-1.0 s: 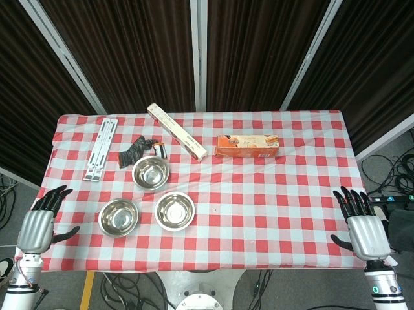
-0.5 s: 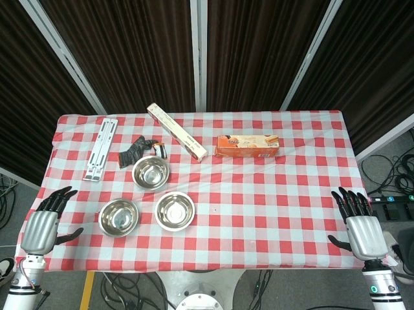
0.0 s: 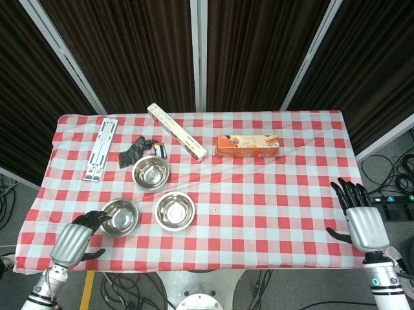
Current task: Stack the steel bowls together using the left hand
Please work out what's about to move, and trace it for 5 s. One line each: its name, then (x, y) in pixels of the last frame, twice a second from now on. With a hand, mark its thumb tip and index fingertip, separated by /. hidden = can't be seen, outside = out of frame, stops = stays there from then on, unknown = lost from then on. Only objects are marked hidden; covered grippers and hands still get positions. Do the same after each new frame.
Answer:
steel bowl: (118, 218) (118, 218) (118, 218) (118, 218) (120, 216) (123, 214) (127, 214) (145, 211) (166, 210) (175, 210) (173, 209)
left robot hand: (104, 251)/(111, 218) (119, 254)/(128, 225) (115, 245)/(124, 218) (120, 240)/(129, 222) (123, 235)/(130, 220) (124, 234)/(130, 220) (128, 233)/(134, 220) (147, 230)/(152, 217) (167, 229)/(174, 217) (168, 225)/(179, 207) (152, 208)/(160, 192)
right robot hand: (327, 229)/(331, 183) (325, 225)/(328, 178) (327, 223)/(331, 176) (332, 223)/(338, 176) (334, 223)/(341, 177) (336, 224)/(343, 177) (335, 224)/(343, 177) (336, 221)/(344, 173) (338, 218)/(349, 171) stops

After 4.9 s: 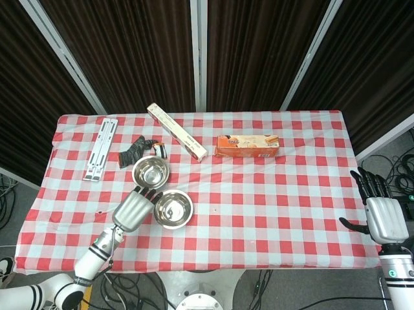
steel bowl: (151, 173) (151, 173) (151, 173) (150, 173) (150, 175) (152, 175) (158, 182) (165, 209) (170, 205) (173, 207) (173, 207)
left robot hand: (154, 211)/(162, 194) (146, 198)/(153, 184) (155, 191)/(161, 182) (157, 189)/(161, 180) (156, 189)/(160, 179) (158, 188)/(161, 176) (163, 197)/(166, 183) (168, 226)/(174, 212) (165, 221)/(172, 209) (148, 215)/(154, 199) (103, 201)/(110, 174)

